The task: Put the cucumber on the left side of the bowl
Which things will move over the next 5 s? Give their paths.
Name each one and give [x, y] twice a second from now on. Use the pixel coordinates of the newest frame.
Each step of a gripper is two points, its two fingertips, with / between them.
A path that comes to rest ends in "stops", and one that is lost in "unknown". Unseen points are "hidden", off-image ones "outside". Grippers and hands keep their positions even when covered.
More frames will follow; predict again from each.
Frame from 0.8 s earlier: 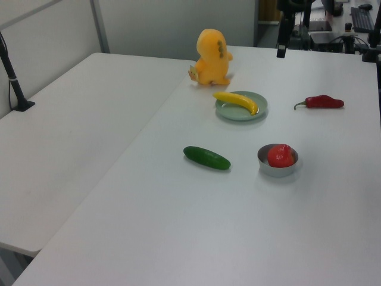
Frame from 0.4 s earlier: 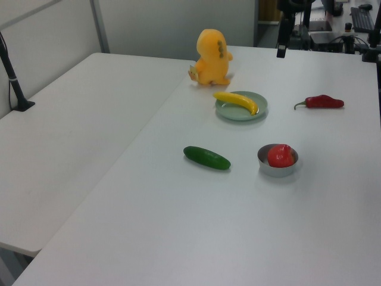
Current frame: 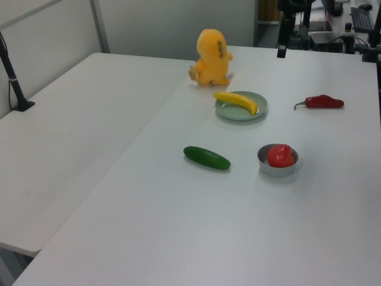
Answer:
green cucumber: [207, 158] [207, 158] [207, 158] [207, 158] [207, 158] [207, 158] [207, 157] [207, 141] [226, 126] [257, 131] [282, 152]
gripper: [285, 49]/[281, 58] [269, 61]/[264, 71] [237, 92]/[226, 102] [222, 127]/[209, 138] [215, 143]/[201, 154] [214, 146]/[200, 158] [209, 155]/[203, 163] [205, 144]/[198, 151] [225, 117]/[218, 125] [261, 128]/[256, 138] [283, 149]/[281, 160]

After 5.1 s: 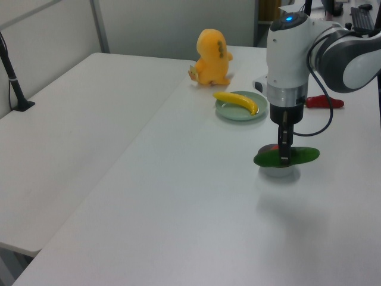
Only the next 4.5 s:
green cucumber: [286, 157] [283, 171] [276, 175] [273, 180] stops
gripper: [286, 152]/[285, 164] [285, 170]/[285, 181] [276, 173]/[275, 184] [272, 160]/[270, 175] [269, 147]/[264, 166] [274, 107]/[267, 125] [287, 55]/[274, 66] [307, 30]/[292, 37] [304, 30]/[292, 37] [296, 38]/[288, 46]

